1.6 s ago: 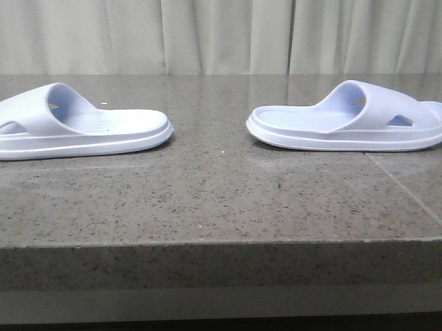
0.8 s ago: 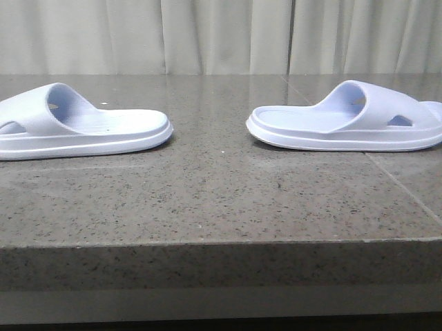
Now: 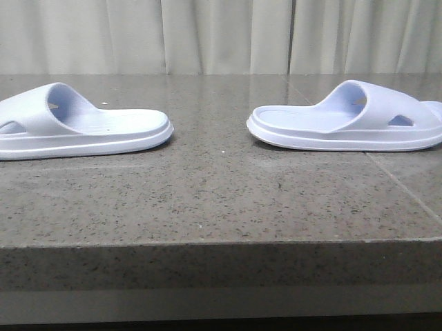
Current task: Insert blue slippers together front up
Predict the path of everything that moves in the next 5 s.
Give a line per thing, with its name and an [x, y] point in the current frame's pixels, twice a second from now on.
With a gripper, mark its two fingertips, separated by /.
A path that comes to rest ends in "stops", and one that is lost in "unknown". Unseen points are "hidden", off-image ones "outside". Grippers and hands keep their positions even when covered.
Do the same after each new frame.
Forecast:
pale blue slipper: [72, 127] [72, 127] [72, 127] [72, 127] [72, 127] [72, 127] [72, 127] [75, 125] [85, 123] [97, 121] [103, 118]

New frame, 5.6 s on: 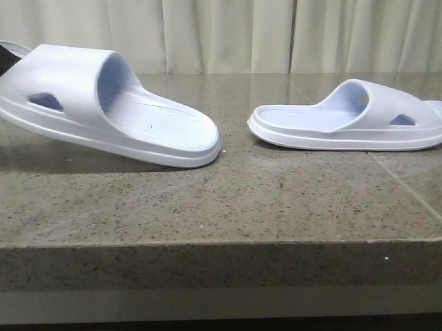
pale blue slipper: [100, 110] [100, 110] [110, 108] [169, 120] [183, 130] [183, 140] [183, 140] [188, 140] [201, 140] [204, 139] [195, 134]
pale blue slipper: [354, 122] [353, 122] [355, 114] [392, 72] [362, 83] [313, 108] [262, 113] [240, 114] [260, 112] [263, 110] [252, 106]
left gripper: [19, 63]/[0, 79] [19, 63]/[0, 79] [31, 61]/[11, 75] [92, 84]/[67, 97] [104, 106]/[79, 118] [101, 126]/[77, 138] [101, 125]/[77, 137] [106, 124]/[82, 135] [119, 121]/[93, 132] [122, 119]/[97, 132] [115, 118]/[90, 130]
right gripper: outside [421, 103]/[441, 124] [424, 83]/[441, 99] outside outside [400, 82]/[426, 102] [345, 95]/[369, 113] [321, 101]/[345, 122] [342, 96]/[367, 128] outside outside

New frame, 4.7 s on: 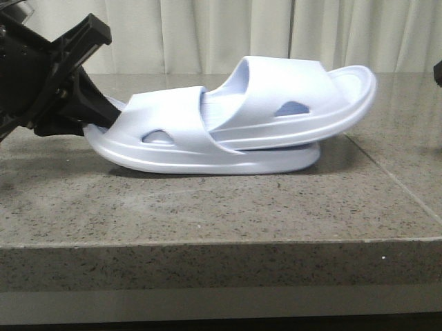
pale blue slipper: [200, 137] [191, 132] [189, 136] stops
pale blue slipper: [257, 108] [249, 105] stops
left gripper: [118, 119]/[93, 131] [113, 118]/[89, 129] [109, 109]/[73, 128] outside outside outside outside outside outside outside outside

